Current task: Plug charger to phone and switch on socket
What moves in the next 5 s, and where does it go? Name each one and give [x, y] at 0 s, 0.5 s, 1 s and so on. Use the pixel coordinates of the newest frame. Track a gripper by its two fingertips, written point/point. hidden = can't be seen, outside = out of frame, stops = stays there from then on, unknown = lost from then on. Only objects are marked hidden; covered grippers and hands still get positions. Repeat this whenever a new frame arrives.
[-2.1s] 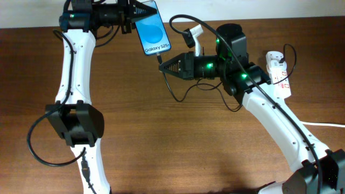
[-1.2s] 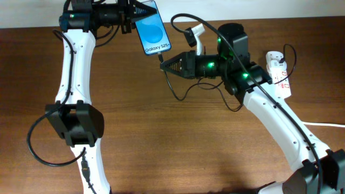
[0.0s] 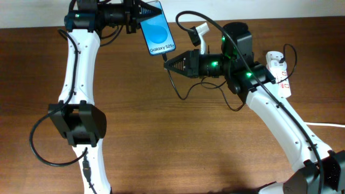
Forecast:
blue-screen Galaxy phone: [157, 29] [157, 30] [156, 32] [156, 42] [156, 74] [159, 82] [156, 85] [154, 88] [154, 89] stops
black charger cable: [221, 89] [221, 90] [221, 91] [221, 95] [221, 109] [222, 109] [222, 108] [225, 108] stops
robot's left gripper: [161, 13]/[161, 13] [161, 13]/[161, 13] [162, 14]/[162, 13] [161, 25]/[161, 25] [165, 62]/[165, 62] [166, 71]/[167, 71] [162, 77]/[163, 77] [157, 79]/[158, 79] [155, 81]/[157, 80] [149, 84]/[160, 80] [146, 85]/[160, 81]
robot's right gripper: [166, 64]/[166, 64] [166, 65]/[166, 65] [167, 65]/[170, 67] [188, 58]/[192, 61] [196, 73]/[208, 78] [199, 76]/[213, 81] stops

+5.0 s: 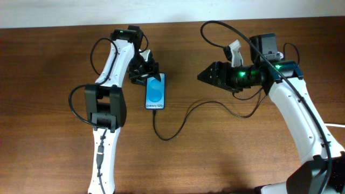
robot's left gripper: [146, 85]/[160, 81] [129, 63]/[146, 59] [105, 40]/[129, 36] [94, 38]/[127, 33] stops
robot's right gripper: [199, 77]/[213, 83] [204, 76]/[223, 82] [227, 86]/[253, 86] [245, 85]/[277, 87] [256, 90]/[290, 92] [257, 87]/[291, 89] [264, 89]/[297, 91] [250, 110]/[282, 108] [243, 114]/[272, 112] [239, 118]/[267, 115] [239, 118]/[267, 115]

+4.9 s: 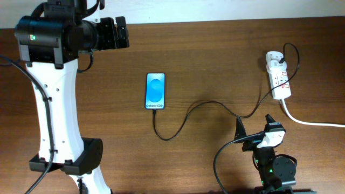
robot's left gripper: [94, 39]/[127, 34] [93, 39]/[126, 35] [96, 55]/[127, 53] [88, 95]/[119, 95] [91, 110]/[122, 115] [91, 117]/[121, 122] [93, 120]/[122, 125] stops

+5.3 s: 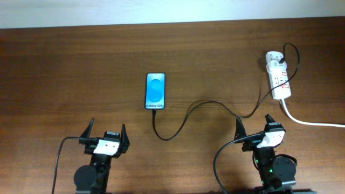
robot's right gripper: [239, 118]/[266, 115] [239, 118]/[266, 115] [239, 118]/[266, 115] [239, 118]/[266, 115] [239, 118]/[266, 115] [247, 113]/[276, 113] [267, 96]/[299, 102] [312, 75]/[340, 88] [324, 72]/[340, 86] [313, 71]/[328, 89] [299, 74]/[314, 90]

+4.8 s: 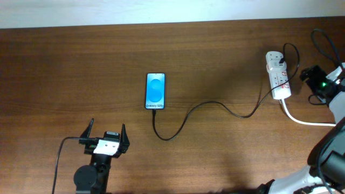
robot's right gripper: [303, 72]/[318, 88] [291, 73]/[308, 86] [287, 72]/[305, 83] [286, 72]/[304, 82] [287, 71]/[305, 82] [285, 72]/[304, 80] [285, 72]/[304, 81] [284, 73]/[303, 83] [283, 73]/[302, 83] [284, 74]/[304, 85] [307, 68]/[327, 82]

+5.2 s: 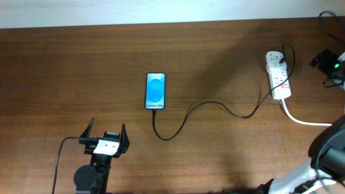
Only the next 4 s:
robot's right gripper: [316, 57]/[337, 73] [305, 48]/[336, 54] [283, 110]/[322, 109] [268, 131]/[307, 123] [246, 112]/[280, 98] [231, 120]/[259, 108] [234, 122]/[262, 112] [234, 122]/[263, 112] unknown

